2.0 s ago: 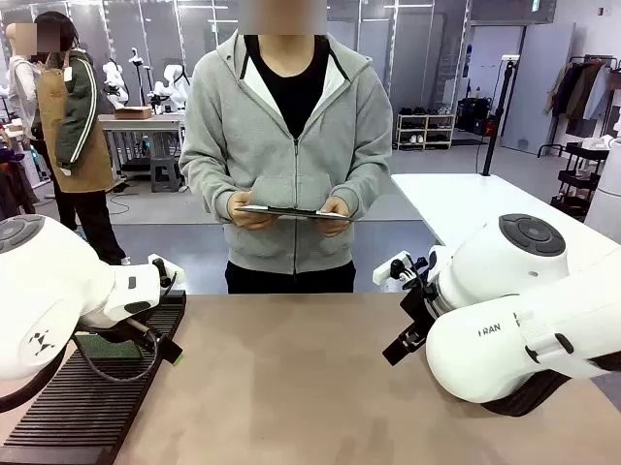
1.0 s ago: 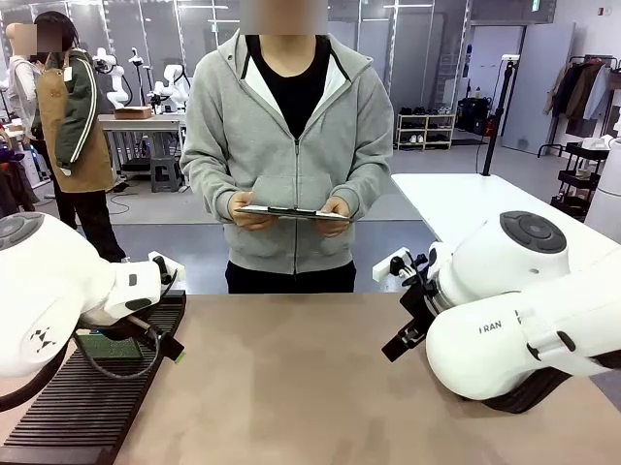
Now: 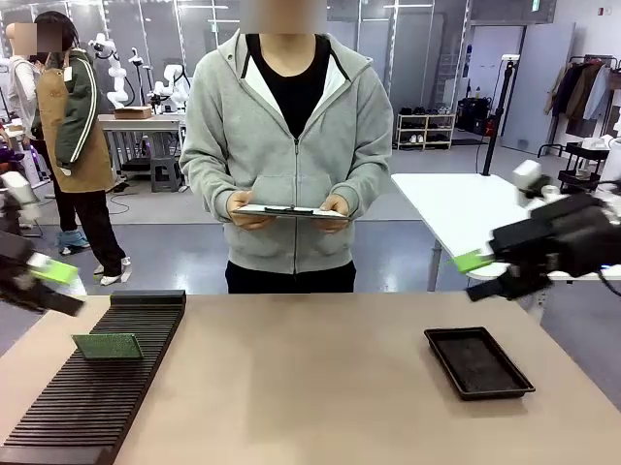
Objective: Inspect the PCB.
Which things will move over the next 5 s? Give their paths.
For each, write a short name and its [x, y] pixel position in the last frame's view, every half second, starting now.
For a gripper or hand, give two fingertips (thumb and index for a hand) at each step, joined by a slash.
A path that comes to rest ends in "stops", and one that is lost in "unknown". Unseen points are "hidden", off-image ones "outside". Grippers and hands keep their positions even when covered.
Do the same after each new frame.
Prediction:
robot's left gripper: [75, 281]/[84, 309] outside outside outside outside [9, 302]/[11, 288] [67, 326]/[63, 289] [69, 330]/[64, 293] [58, 339]/[71, 298] [63, 340]/[81, 304] [70, 351]/[90, 317]
robot's right gripper: [466, 296]/[457, 266] [590, 314]/[599, 271] outside outside stops

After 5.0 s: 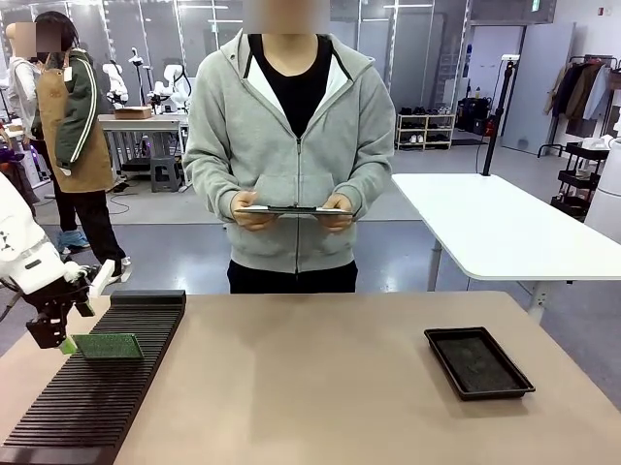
green circuit board: [109, 347] [109, 347] [110, 345] [110, 333] [110, 321] [109, 309] [107, 299] [112, 301] [133, 298] [158, 279] [160, 270]
robot's left gripper: [70, 351]/[90, 317] [82, 353]/[94, 331] [87, 350]/[93, 338] [89, 348]/[90, 346] [87, 343]/[88, 342] [83, 306]/[83, 305] [80, 313]/[80, 312] [82, 311]/[82, 310] [111, 331]/[111, 331] [149, 299]/[150, 299] [158, 288]/[158, 289]

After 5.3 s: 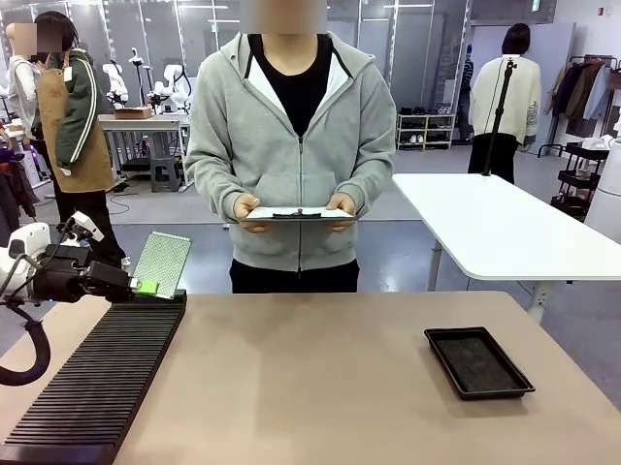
green circuit board: [161, 264] [186, 260] [212, 256] stops
clipboard with white paper: [299, 213] [302, 214] [305, 215] [309, 215] [313, 214] [317, 214] [321, 212] [325, 207] [331, 206] [328, 214] [319, 216]
hand on the left: [251, 207]/[270, 225] [254, 208]/[272, 226] [256, 208]/[275, 227] [261, 207]/[279, 225] [265, 205]/[281, 224] [246, 209]/[263, 224] [222, 217]/[239, 229] [218, 236]/[224, 239] stops
hand on the right: [329, 207]/[327, 225] [331, 208]/[330, 226] [334, 208]/[334, 227] [338, 209]/[337, 226] [342, 208]/[339, 225] [345, 207]/[342, 224] [348, 205]/[344, 222] [347, 199]/[340, 214] [345, 197]/[339, 211] [349, 204]/[343, 221] [349, 208]/[344, 225]
robot's left gripper: [158, 289]/[159, 290] [175, 288]/[176, 289] [212, 272]/[212, 273] [214, 268]/[214, 269] [213, 267]/[213, 268] [213, 267]/[214, 268] [213, 267]/[214, 268] [214, 267]/[214, 268] [214, 267]/[214, 269] [214, 267]/[214, 269] [213, 262]/[214, 274]

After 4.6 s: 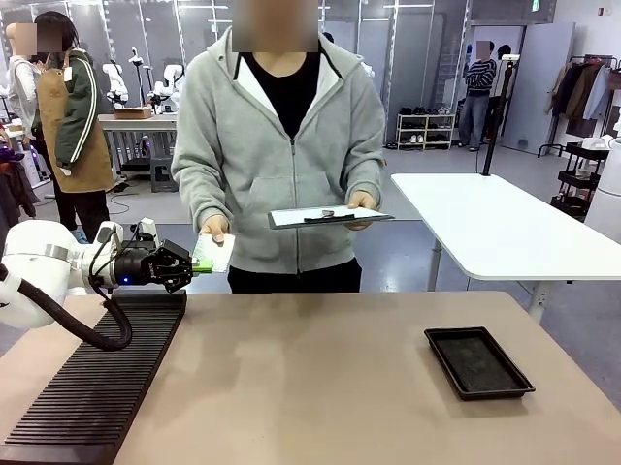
green circuit board: [213, 253] [213, 252] [213, 244] [214, 241] [218, 236] [220, 233] [221, 232] [219, 227] [213, 216] [243, 191] [273, 166]
clipboard with white paper: [327, 216] [317, 216] [314, 217] [317, 217] [317, 217] [317, 217] [317, 218] [317, 218] [317, 218] [315, 216] [313, 214]
hand on the left: [219, 240]/[223, 241] [219, 239]/[223, 240] [221, 232]/[225, 234] [223, 230]/[227, 232] [226, 225]/[230, 228] [228, 223]/[232, 226] [229, 222]/[233, 225] [228, 216]/[233, 220] [227, 207]/[230, 219] [242, 189]/[245, 202] [258, 170]/[259, 185]
robot's left gripper: [214, 267]/[214, 269] [212, 261]/[213, 275] [206, 253]/[209, 280] [204, 252]/[208, 281] [201, 252]/[205, 282] [201, 252]/[205, 282] [196, 248]/[204, 280] [115, 259]/[133, 301] [9, 300]/[37, 345] stops

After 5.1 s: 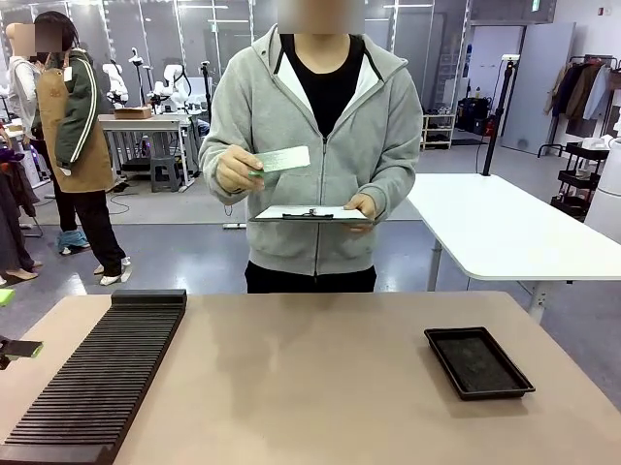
green circuit board: [278, 161] [276, 160] [274, 160] [276, 159] [289, 156] [309, 153] [310, 169] [312, 169] [316, 169] [327, 169] [342, 163]
clipboard with white paper: [312, 213] [313, 212] [313, 210] [313, 210] [314, 211] [314, 211] [315, 210] [319, 210] [321, 211] [328, 214] [335, 218]
hand on the left: [261, 167]/[262, 181] [270, 161]/[268, 178] [280, 156]/[275, 174] [287, 153]/[280, 171] [291, 157]/[283, 167] [294, 166]/[283, 160] [287, 163]/[288, 175] [291, 163]/[292, 175] [295, 162]/[296, 175] [311, 162]/[314, 174] [336, 156]/[338, 170]
hand on the right: [346, 207]/[343, 224] [348, 206]/[344, 222] [349, 205]/[345, 221] [349, 205]/[346, 221] [350, 205]/[346, 222] [350, 205]/[346, 222] [351, 205]/[347, 221] [354, 204]/[350, 221] [357, 205]/[353, 222] [363, 208]/[360, 224] [367, 211]/[362, 227]

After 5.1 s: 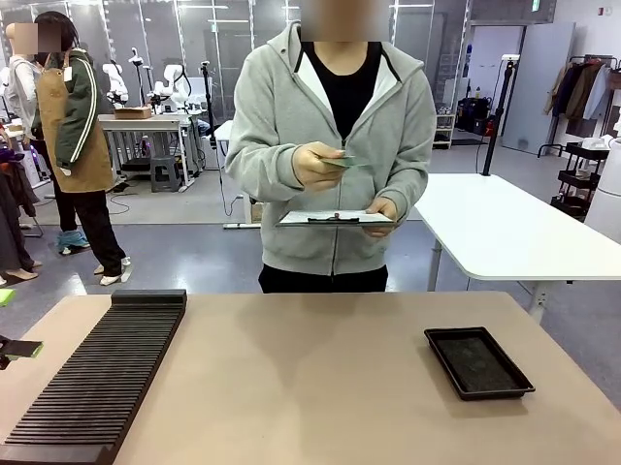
green circuit board: [345, 162] [360, 188] [356, 197] [357, 195] [360, 197] [362, 201] [361, 203] [363, 203] [365, 205] stops
hand on the left: [343, 154]/[343, 169] [356, 179]/[353, 195] [351, 188]/[347, 204] [354, 188]/[353, 203] [358, 189]/[354, 204] [359, 192]/[355, 208] [358, 195]/[354, 211] [360, 197]/[356, 212] [361, 199]/[358, 215] stops
hand on the right: [368, 211]/[362, 228] [362, 212]/[356, 227] [355, 208]/[346, 222] [358, 207]/[350, 221] [362, 207]/[355, 220] [364, 209]/[357, 223] [365, 210]/[359, 224] [367, 212]/[360, 226] [369, 213]/[362, 228] stops
robot's right gripper: outside outside outside outside outside [576, 283]/[586, 213] [481, 254]/[481, 182] [407, 243]/[406, 174] [369, 242]/[365, 178] [351, 238]/[347, 181] [348, 222]/[346, 193]

